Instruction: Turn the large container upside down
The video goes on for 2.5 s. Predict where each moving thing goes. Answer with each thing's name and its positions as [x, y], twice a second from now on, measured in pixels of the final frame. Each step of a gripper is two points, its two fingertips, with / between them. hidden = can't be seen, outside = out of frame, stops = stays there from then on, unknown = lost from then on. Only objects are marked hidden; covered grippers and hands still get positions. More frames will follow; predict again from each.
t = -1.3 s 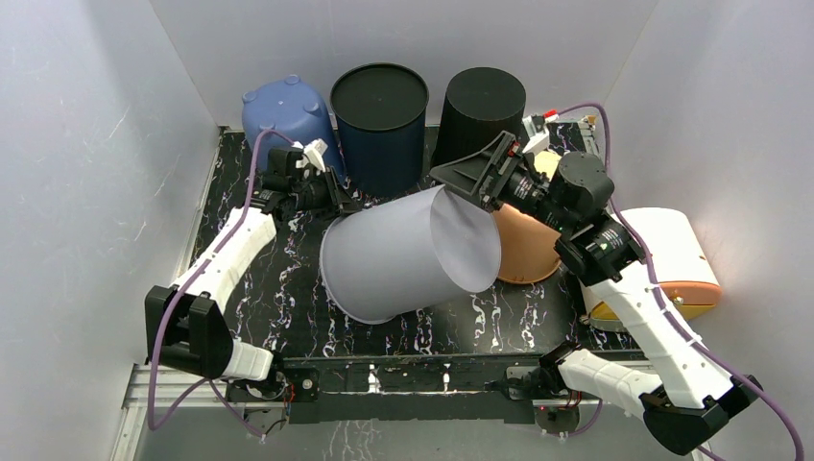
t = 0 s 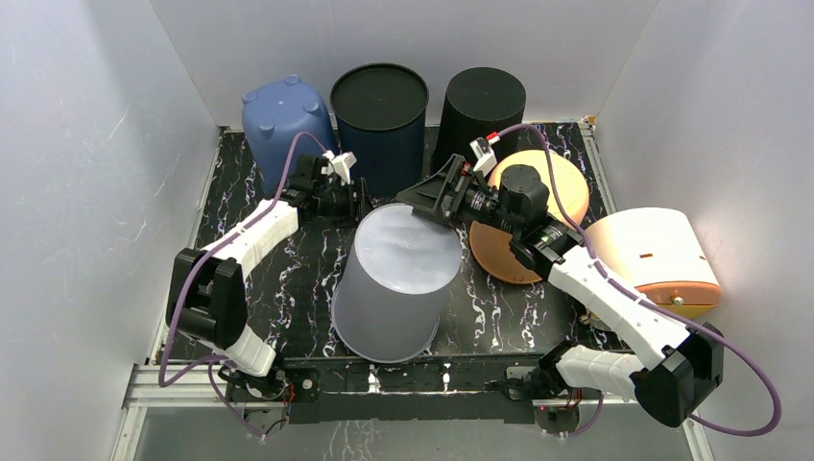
large gray bucket: [396, 284] [385, 298] [383, 301] [383, 301] [360, 290] [328, 275]
orange bucket: [528, 216] [528, 216] [528, 216] [528, 216] [526, 209] [524, 200]
robot's left gripper: [367, 224]/[380, 222] [357, 195]/[376, 194] [310, 151]/[344, 149] [286, 160]/[324, 154] [293, 166]/[330, 161] [284, 152]/[324, 152]
robot's right gripper: [398, 196]/[412, 207] [410, 195]/[435, 201] [442, 268]/[465, 256] [441, 317]/[456, 322] [408, 284]/[419, 294] [375, 256]/[394, 264]

